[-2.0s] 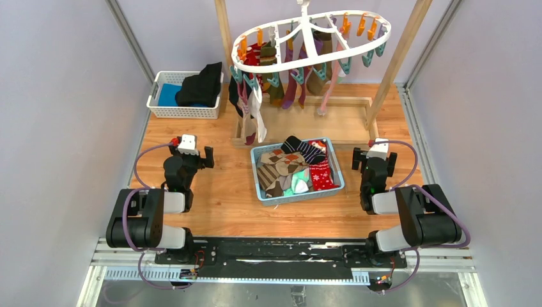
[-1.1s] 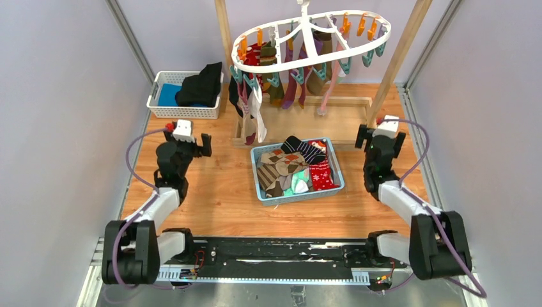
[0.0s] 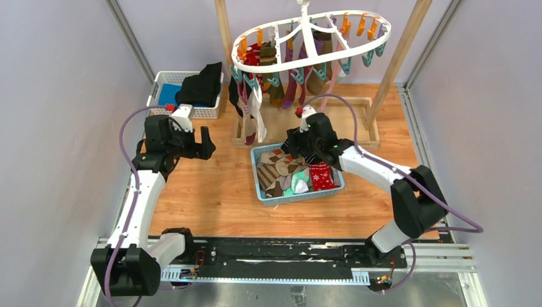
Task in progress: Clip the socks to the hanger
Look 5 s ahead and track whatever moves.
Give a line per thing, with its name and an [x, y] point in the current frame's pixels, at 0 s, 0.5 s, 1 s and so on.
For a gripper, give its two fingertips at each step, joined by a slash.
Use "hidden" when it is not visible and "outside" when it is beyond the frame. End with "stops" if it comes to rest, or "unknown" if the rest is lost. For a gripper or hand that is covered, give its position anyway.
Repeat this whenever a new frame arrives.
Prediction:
robot's left gripper: [193, 143]/[215, 147] [195, 147]/[217, 151] [197, 146]/[218, 150] [199, 142]/[220, 148] [200, 143]/[220, 149] [199, 143]/[220, 151] [198, 143]/[219, 152] [198, 142]/[219, 150] [195, 132]/[217, 140] [214, 101]/[236, 110] [238, 81]/[261, 88]
robot's right gripper: [288, 149]/[304, 143] [283, 151]/[295, 144] [284, 147]/[299, 138] [279, 118]/[295, 103] [277, 95]/[282, 88] [278, 81]/[276, 76] [277, 80]/[274, 76] [276, 85]/[275, 84] [271, 88]/[271, 86] [265, 86]/[267, 84] [259, 87]/[261, 85]

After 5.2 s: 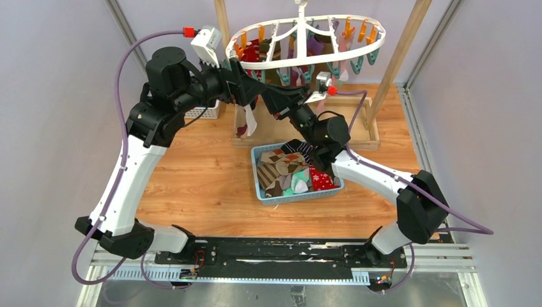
robot's left gripper: [245, 78]/[266, 85] [248, 76]/[264, 79] [252, 76]/[264, 77] [253, 75]/[259, 75] [252, 74]/[257, 74] stops
robot's right gripper: [257, 85]/[259, 84] [253, 86]/[255, 84] [252, 87]/[255, 85] [251, 87]/[254, 85] [243, 108]/[257, 96] [272, 143]/[288, 134] [274, 172]/[286, 163] [265, 165]/[276, 152] [260, 162]/[270, 149] [262, 156]/[268, 147] [263, 153]/[266, 148]

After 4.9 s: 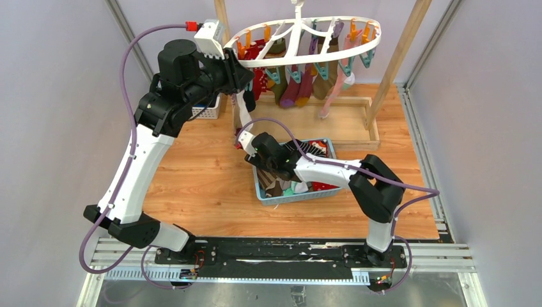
brown argyle sock: [282, 166] [281, 157] [278, 149] [272, 143] [267, 129] [264, 127] [261, 124] [259, 121] [258, 120] [255, 113] [256, 107]
robot's left gripper: [248, 73]/[254, 74] [248, 73]/[254, 74] [248, 73]/[254, 74] [249, 73]/[254, 74] [250, 75]/[256, 76] [248, 74]/[254, 75] [247, 74]/[253, 74] [246, 73]/[252, 74] [246, 73]/[252, 74] [237, 73]/[260, 74] [240, 75]/[256, 77]
robot's right gripper: [262, 158]/[269, 147] [267, 147]/[267, 147] [275, 126]/[276, 125] [271, 113]/[271, 113] [264, 102]/[265, 102] [262, 99]/[262, 98] [259, 97]/[260, 97] [254, 95]/[255, 94] [254, 93]/[254, 92] [254, 92]/[255, 91] [271, 107]/[286, 98]

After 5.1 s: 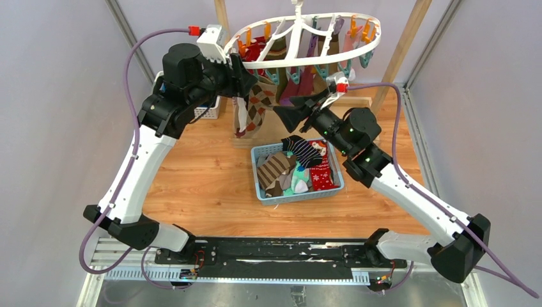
robot's left gripper: [241, 75]/[257, 78] [245, 81]/[257, 84] [243, 82]/[254, 86] [243, 84]/[254, 87] [244, 85]/[254, 88] [245, 85]/[255, 88] [244, 82]/[256, 85] [259, 69]/[270, 70] [254, 71]/[267, 71] [254, 70]/[267, 69] [258, 68]/[263, 68]
robot's right gripper: [275, 106]/[288, 98] [274, 97]/[283, 91] [273, 87]/[280, 79] [273, 86]/[278, 79] [273, 81]/[277, 74] [272, 78]/[273, 77] [262, 79]/[265, 77] [260, 77]/[263, 75] [259, 77]/[261, 76] stops

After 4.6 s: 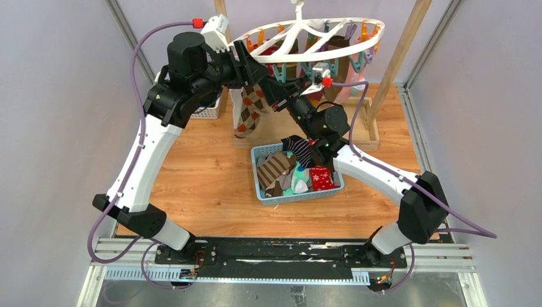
brown striped sock: [274, 169] [274, 169] [274, 169] [274, 169] [274, 167] [274, 163] [275, 159] [286, 152] [296, 146] hidden hidden
robot's left gripper: [255, 70]/[268, 69] [258, 65]/[260, 65] stops
robot's right gripper: [256, 77]/[259, 75] [252, 87]/[263, 80] [278, 126]/[290, 119] [274, 169]/[287, 164] [279, 164]/[291, 164] [285, 155]/[289, 156] [287, 139]/[287, 139] [298, 126]/[298, 126] [308, 130]/[309, 130] [332, 140]/[341, 140] [306, 160]/[311, 150]

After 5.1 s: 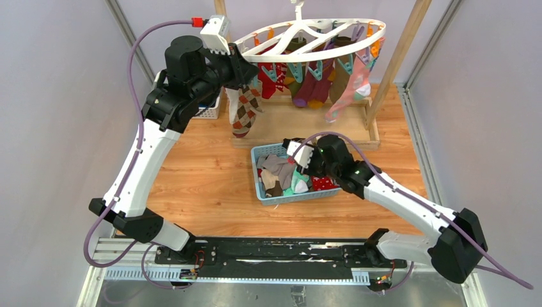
brown striped sock: hidden hidden [316, 147] [306, 153] [296, 160] [293, 164] [289, 165] [286, 164] [282, 145] [275, 122] [263, 119]
black sock with white stripes: [298, 148] [297, 148] [296, 148] [289, 153] [282, 158] stops
robot's right gripper: [307, 164]/[311, 154] [307, 176]/[306, 165] [304, 158]/[304, 157] [297, 147]/[297, 147] [292, 169]/[292, 168] [286, 171]/[289, 166] [281, 171]/[284, 165] [276, 171]/[278, 168] [274, 141]/[274, 141] [276, 94]/[276, 94] [264, 93]/[264, 93]

